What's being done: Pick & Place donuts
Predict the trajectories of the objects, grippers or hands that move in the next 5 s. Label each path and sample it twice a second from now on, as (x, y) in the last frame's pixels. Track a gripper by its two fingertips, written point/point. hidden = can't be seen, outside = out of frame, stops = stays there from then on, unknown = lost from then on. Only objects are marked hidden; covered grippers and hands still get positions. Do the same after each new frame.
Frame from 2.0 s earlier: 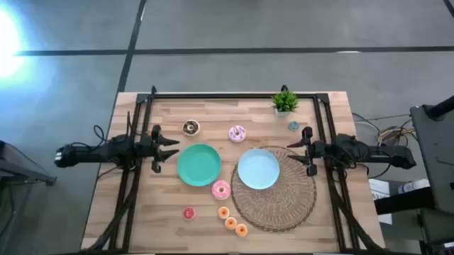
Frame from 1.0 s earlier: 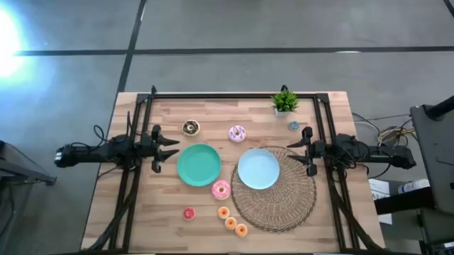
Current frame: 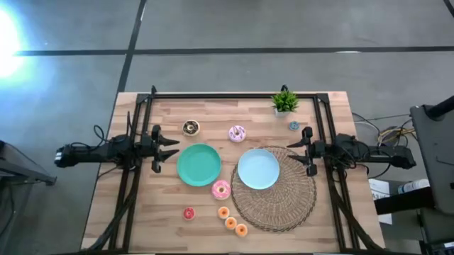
robot's right gripper: (287, 156)/(286, 148) (288, 154)/(287, 147) (289, 140)/(287, 140) (292, 125)/(289, 127) (290, 137)/(295, 137) (286, 140)/(296, 137) (288, 134)/(295, 128) (290, 133)/(296, 127) (290, 132)/(296, 126) (292, 130)/(293, 129) (286, 133)/(286, 133)

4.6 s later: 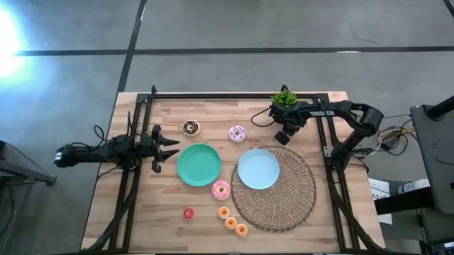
robot's left gripper: (179, 144)/(179, 150) (179, 144)/(179, 150) (179, 144)/(179, 150) (179, 144)/(180, 150) (179, 144)/(180, 150) (179, 144)/(180, 150) (179, 144)/(179, 150) (171, 132)/(169, 134) (202, 143)/(203, 147) (219, 146)/(220, 151) (200, 152)/(200, 157)
robot's right gripper: (292, 130)/(292, 129) (284, 135)/(284, 135) (279, 165)/(279, 164) (270, 177)/(270, 177) (271, 183)/(270, 178) (271, 188)/(270, 179) (270, 187)/(270, 178) (270, 186)/(269, 177) (269, 184)/(267, 175) (269, 183)/(268, 175) (261, 188)/(259, 179)

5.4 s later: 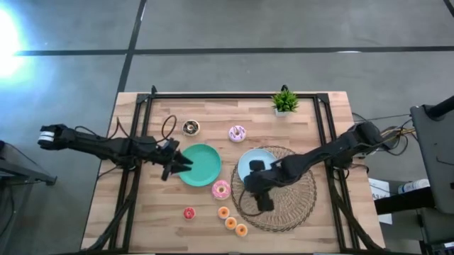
small orange donut: (241, 230) (241, 230) (241, 230) (241, 230) (241, 229) (242, 227) hidden (243, 186) (232, 163) (229, 152) (226, 143)
robot's left gripper: (192, 163)/(191, 168) (191, 165)/(189, 170) (191, 165)/(190, 170) (191, 165)/(190, 170) (191, 165)/(190, 170) (191, 165)/(190, 170) (192, 165)/(191, 168) (193, 156)/(192, 158) (199, 146)/(199, 150) (214, 143)/(216, 150) (220, 145)/(223, 152)
robot's right gripper: (250, 198)/(248, 188) (252, 226)/(249, 216) (252, 245)/(247, 236) (246, 241)/(241, 232) (245, 237)/(242, 229) (245, 231)/(245, 230) (246, 218)/(246, 218) (240, 178)/(240, 178) (227, 156)/(227, 156) (224, 146)/(224, 146) (225, 141)/(225, 141)

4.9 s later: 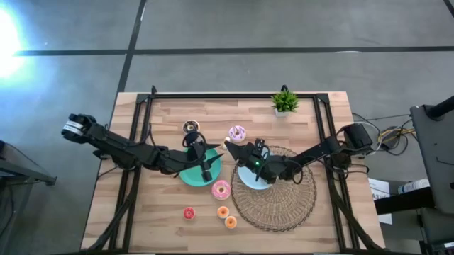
small orange donut: (226, 143) (226, 142) (226, 142) (227, 145) (233, 156) (240, 166) (249, 172) (251, 176) stops
robot's left gripper: (220, 145)/(223, 152) (223, 142)/(226, 149) (223, 140)/(226, 146) (225, 145)/(225, 145) (225, 154)/(225, 154) (243, 168)/(243, 168) (249, 171)/(249, 171) (250, 169)/(247, 174) (240, 161)/(239, 169) (211, 177)/(210, 185) (185, 204)/(183, 211)
robot's right gripper: (225, 141)/(225, 142) (225, 140)/(225, 140) (224, 141)/(224, 141) (224, 148)/(225, 148) (251, 156)/(255, 154) (271, 136)/(276, 134) (276, 136)/(281, 133) (276, 139)/(281, 136) (275, 139)/(281, 136) (274, 141)/(279, 139) (261, 158)/(267, 155)

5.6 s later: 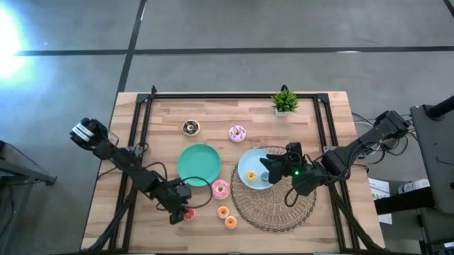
small red donut: (189, 213) (190, 212) (202, 200) (233, 169) (245, 166) (248, 160) stops
robot's left gripper: (189, 206)/(189, 213) (192, 209)/(192, 213) (204, 201)/(204, 201) (238, 164)/(238, 164) (248, 163)/(248, 164) (244, 158)/(245, 163) (229, 170)/(229, 175) (212, 205)/(208, 210) (221, 215)/(218, 220) (225, 211)/(223, 215) (226, 207)/(226, 207)
robot's right gripper: (260, 159)/(266, 155) (260, 159)/(266, 155) (266, 154)/(271, 150) (270, 147)/(276, 142) (272, 146)/(278, 141) (273, 145)/(279, 140) (272, 146)/(278, 142) (265, 154)/(271, 149) (264, 155)/(269, 150) (263, 156)/(269, 151) (262, 164)/(267, 158)

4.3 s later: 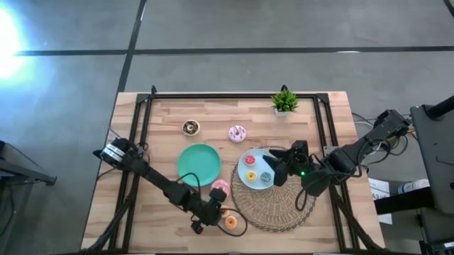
small orange donut: (223, 212) (225, 205) (224, 203) (223, 200) (221, 198) (222, 198) (224, 196) (228, 196) hidden hidden hidden
robot's left gripper: (224, 214)/(221, 219) (226, 208)/(225, 208) (217, 210)/(217, 210) (219, 199)/(219, 199) (219, 198)/(219, 198) (221, 197)/(220, 197) (221, 196)/(221, 196) (227, 183)/(226, 185) (221, 176)/(220, 185) (213, 177)/(212, 186) (206, 173)/(206, 182)
robot's right gripper: (263, 156)/(269, 151) (263, 156)/(269, 151) (249, 190)/(252, 180) (232, 205)/(234, 192) (225, 206)/(228, 191) (222, 204)/(224, 191) (223, 199)/(223, 196) (231, 198)/(231, 197) (251, 181)/(251, 181) (257, 167)/(257, 167) (262, 164)/(263, 164)

